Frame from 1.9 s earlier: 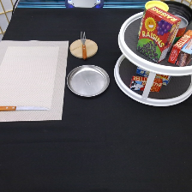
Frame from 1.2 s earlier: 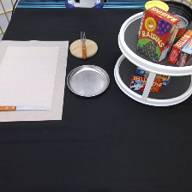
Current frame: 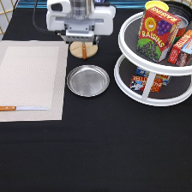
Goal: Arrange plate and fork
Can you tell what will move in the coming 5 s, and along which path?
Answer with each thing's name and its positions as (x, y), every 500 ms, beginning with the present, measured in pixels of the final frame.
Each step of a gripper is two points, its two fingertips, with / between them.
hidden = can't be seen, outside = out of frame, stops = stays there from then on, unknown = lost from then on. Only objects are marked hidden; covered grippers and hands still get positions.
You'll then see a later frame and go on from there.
round metal plate: (88, 81) (88, 81) (88, 81) (88, 81) (85, 81) (76, 80) (63, 80) (54, 81) (44, 81) (37, 79) (30, 78)
gripper: (70, 43)/(92, 44) (71, 61)/(92, 62) (72, 75)/(93, 76) (74, 78)/(94, 79) (71, 80)/(91, 80) (62, 80)/(81, 81) (50, 79)/(69, 82) (39, 80)/(59, 83) (30, 81)/(50, 83) (18, 79)/(39, 80) (8, 75)/(29, 78)

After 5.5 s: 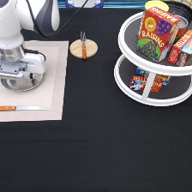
fork with wooden handle: (84, 46) (84, 46) (84, 46) (84, 46) (84, 46) (84, 46) (84, 46) (83, 46) (83, 46) (83, 46) (76, 42)
gripper: (10, 75)/(31, 78) (20, 71)/(42, 72) (30, 53)/(52, 55) (45, 43)/(67, 44) (63, 42)/(83, 42) (72, 43)/(91, 42) (74, 45)/(92, 44) (74, 50)/(92, 49) (74, 50)/(90, 49) (80, 50)/(84, 50) (76, 47)/(79, 47)

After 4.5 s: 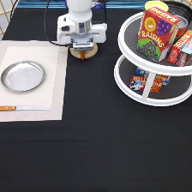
fork with wooden handle: (83, 46) (76, 42) (69, 40) (62, 40) (53, 39) (46, 39) (45, 41) (43, 43) (38, 43) (34, 44) (33, 45)
gripper: (80, 50)/(84, 50) (76, 47)/(79, 47) (66, 43)/(69, 44) (58, 43)/(61, 44) (47, 41)/(49, 42) (40, 41)/(42, 42) (41, 43)/(42, 45) (39, 43)/(39, 45) (33, 43)/(33, 45) (30, 44)/(29, 46) (30, 45)/(30, 47)

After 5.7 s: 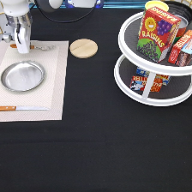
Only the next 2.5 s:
fork with wooden handle: (33, 47) (35, 48) (36, 49) stops
gripper: (29, 47)/(28, 49) (30, 46)/(29, 48) (33, 48)/(33, 50) (31, 45)/(31, 51) (30, 38)/(30, 49) (32, 28)/(34, 40)

